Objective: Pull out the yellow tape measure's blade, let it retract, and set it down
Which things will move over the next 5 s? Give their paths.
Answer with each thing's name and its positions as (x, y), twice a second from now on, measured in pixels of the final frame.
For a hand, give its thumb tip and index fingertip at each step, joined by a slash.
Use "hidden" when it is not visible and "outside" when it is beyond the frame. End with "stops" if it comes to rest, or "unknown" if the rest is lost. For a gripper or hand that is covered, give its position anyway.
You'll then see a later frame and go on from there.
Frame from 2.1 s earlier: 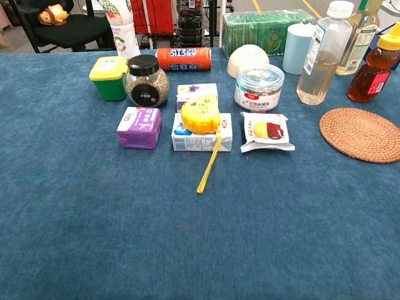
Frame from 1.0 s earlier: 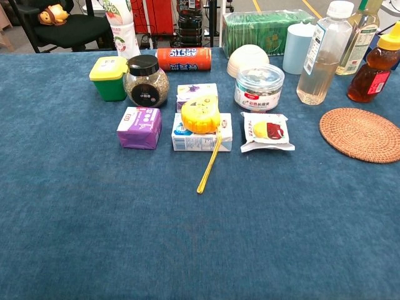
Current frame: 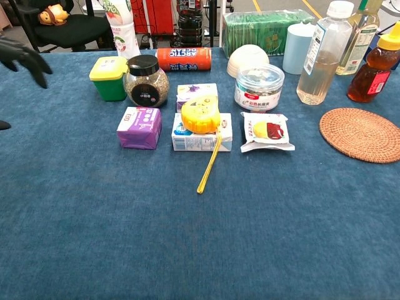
left robot hand: (10, 126)/(46, 88) (104, 134)/(154, 88) (155, 135)/(202, 91) (204, 141)/(246, 101) (227, 143)/(267, 104) (230, 143)/(265, 106) (220, 139)/(253, 104) (204, 138)/(238, 102) (188, 137)/(222, 101) (172, 136)/(209, 99) (162, 145)/(201, 105)

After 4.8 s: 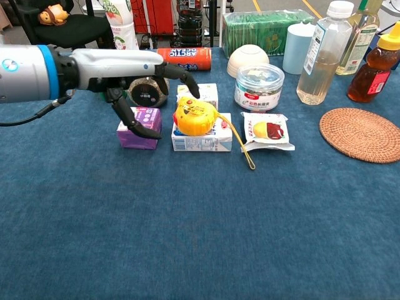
left robot hand: (161, 137)/(199, 97) (164, 157)/(204, 116) (173, 169)/(214, 126) (198, 164)/(237, 121) (161, 143)/(204, 97) (72, 106)/(108, 64) (25, 71)/(59, 28) (21, 66)/(55, 24) (26, 74)/(58, 33) (29, 81)/(58, 41) (26, 85)/(55, 46)
right robot hand: outside outside outside outside outside outside (328, 129)/(306, 77) (274, 126)/(261, 79) (232, 125)/(221, 82) (208, 129)/(198, 90) (202, 133)/(194, 98)

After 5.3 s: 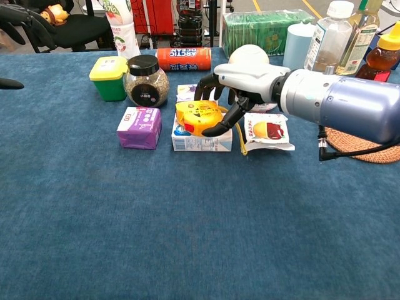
yellow tape measure: (199, 118) (201, 118) (208, 110) (220, 89) (233, 82) (244, 80) (256, 76) (251, 76) stops
left robot hand: (24, 86)/(54, 49) (21, 89)/(51, 53) (29, 92)/(58, 56) (61, 93)/(90, 61) (119, 95)/(148, 69) (157, 95)/(182, 76) (168, 92)/(193, 78) (187, 78)/(208, 66) (202, 70)/(219, 56) (206, 71)/(220, 55) (205, 71)/(216, 60)
right robot hand: (202, 133)/(196, 102) (201, 132)/(202, 103) (207, 123)/(208, 94) (220, 105)/(220, 71) (237, 101)/(232, 62) (249, 99)/(244, 59) (260, 96)/(255, 56) (255, 96)/(250, 56) stops

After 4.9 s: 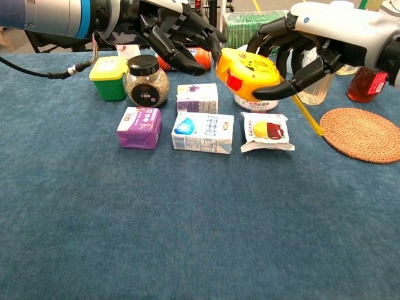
yellow tape measure: (248, 74) (250, 74) (252, 75) (255, 75) (259, 75) (264, 79) (271, 83) (288, 88) (309, 88) (321, 83) (321, 82)
left robot hand: (206, 72)/(217, 60) (208, 67)/(214, 58) (209, 60)/(209, 53) (200, 55)/(197, 48) (185, 51)/(182, 43) (141, 39)/(137, 31) (90, 32)/(85, 23) (39, 26)/(34, 18) (11, 22)/(6, 14) outside outside
right robot hand: (252, 93)/(248, 54) (254, 94)/(250, 54) (256, 94)/(251, 55) (259, 94)/(255, 55) (264, 93)/(260, 54) (270, 98)/(265, 59) (277, 101)/(272, 63) (294, 106)/(289, 68) (315, 106)/(310, 68) (328, 101)/(323, 63) (327, 100)/(322, 62)

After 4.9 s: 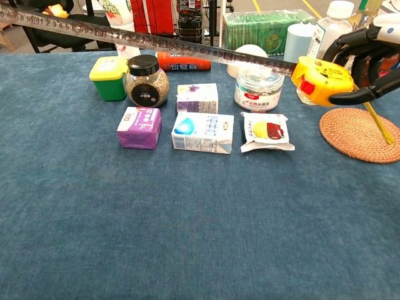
yellow tape measure: (323, 81) (308, 84) (281, 84) (266, 82) (265, 78) (273, 79) (296, 87) (286, 111) (295, 123) (306, 133) (306, 133)
left robot hand: outside outside (42, 26)/(36, 17) (93, 41)/(87, 32) (123, 47)/(120, 33) (108, 39)/(110, 14) (59, 21)/(57, 2) outside outside outside outside
right robot hand: (329, 99)/(324, 61) (315, 102)/(309, 64) (287, 102)/(282, 65) (272, 99)/(268, 62) (270, 95)/(267, 59) (278, 96)/(275, 60) (299, 103)/(297, 68) (289, 125)/(286, 92) (293, 125)/(281, 76) (315, 97)/(309, 63) outside

